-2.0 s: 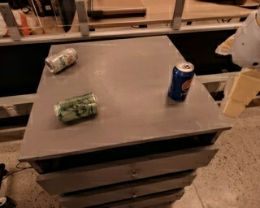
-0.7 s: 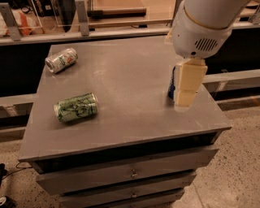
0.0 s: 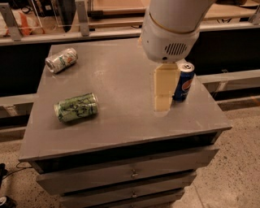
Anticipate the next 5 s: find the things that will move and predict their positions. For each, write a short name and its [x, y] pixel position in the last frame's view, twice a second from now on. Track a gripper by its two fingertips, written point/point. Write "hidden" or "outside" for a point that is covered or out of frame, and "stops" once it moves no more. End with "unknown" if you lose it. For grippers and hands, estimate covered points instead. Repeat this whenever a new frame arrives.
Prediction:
robot gripper: [161, 115]/[145, 49] [154, 116]/[137, 51] [145, 116]/[126, 52] [135, 117]/[116, 54] [128, 117]/[107, 56] [126, 118]/[107, 57] [123, 120]/[105, 61] [122, 120]/[105, 61] [120, 120]/[106, 63] [117, 119]/[106, 65] [115, 118]/[104, 65]

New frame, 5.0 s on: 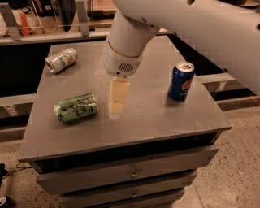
green soda can: [76, 108] [76, 108] [76, 108] [76, 108] [76, 108] [76, 108] [76, 108] [79, 107] [87, 104] [98, 103] [112, 102]
robot gripper: [115, 118]/[104, 65] [112, 120]/[101, 69] [108, 121]/[98, 74] [106, 121]/[96, 74] [102, 122]/[93, 76] [98, 122]/[90, 81] [93, 117]/[87, 91] [95, 115]/[90, 93] [102, 112]/[97, 91] [114, 111]/[110, 90] [127, 110]/[123, 89]

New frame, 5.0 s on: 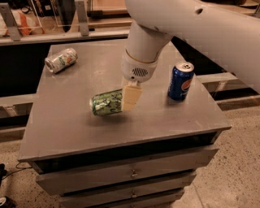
green soda can: [112, 102] [128, 103] [148, 111] [168, 119] [181, 125] [181, 116] [180, 109] [182, 110] [182, 113] [176, 113] [174, 113]
robot gripper: [127, 110]/[123, 89] [142, 112]/[139, 90] [163, 121]/[161, 99] [183, 131]/[183, 108] [195, 140]/[197, 115] [192, 133]/[198, 108] [189, 126]/[198, 103] [191, 128]/[200, 105] [190, 130]/[199, 107] [184, 132]/[193, 109] [181, 132]/[191, 109]

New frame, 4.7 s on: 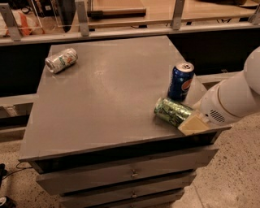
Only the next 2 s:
robot gripper: [182, 132]/[192, 109] [180, 132]/[191, 109] [177, 138]/[192, 102] [174, 143]/[195, 96] [175, 143]/[196, 95]

